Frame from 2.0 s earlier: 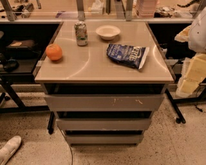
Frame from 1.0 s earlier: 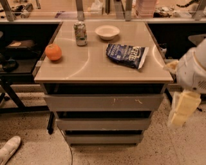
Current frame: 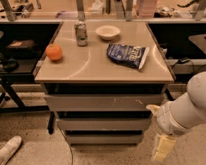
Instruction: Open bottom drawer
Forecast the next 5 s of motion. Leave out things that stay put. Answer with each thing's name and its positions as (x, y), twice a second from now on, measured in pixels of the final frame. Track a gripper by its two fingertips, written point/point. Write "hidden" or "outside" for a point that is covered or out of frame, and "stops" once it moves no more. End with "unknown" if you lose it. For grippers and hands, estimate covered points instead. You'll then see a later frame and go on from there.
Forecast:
robot gripper with yellow fingers: (146, 107)/(155, 161) (142, 115)/(150, 164) (139, 124)/(144, 164) (138, 123)/(139, 164) (139, 123)/(140, 161) (139, 123)/(139, 159) (139, 126)/(138, 158) (138, 127)/(137, 159) (136, 132)/(136, 162) (134, 138)/(135, 164) (132, 140)/(133, 164)

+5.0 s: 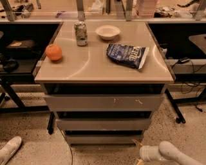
robot gripper with yellow fingers: (132, 140)/(133, 164) (133, 135)/(131, 162) (133, 131)/(129, 158) (132, 130)/(128, 155) (130, 130)/(127, 154) (130, 130)/(127, 154) (129, 131)/(126, 152) (127, 133)/(125, 145) (126, 135)/(124, 144) (126, 136)/(124, 145) (126, 137)/(124, 146)

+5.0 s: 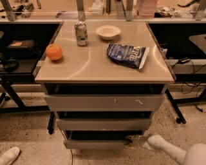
grey drawer: (104, 140) (104, 142) (104, 144) (103, 146) (103, 146) (104, 147) (104, 147) (104, 149) (104, 150) stops
robot gripper with yellow fingers: (126, 137)/(124, 146) (127, 140)/(125, 149) (128, 144)/(126, 153) (128, 147)/(127, 157) (129, 147)/(129, 160) (130, 146)/(131, 162) (130, 144)/(133, 164) (131, 150)/(131, 164) (131, 154)/(131, 164) (131, 157)/(132, 164) (131, 157)/(132, 164)

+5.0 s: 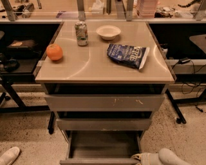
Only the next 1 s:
robot gripper with yellow fingers: (131, 157)/(132, 164) (131, 154)/(133, 164) (133, 148)/(135, 164)

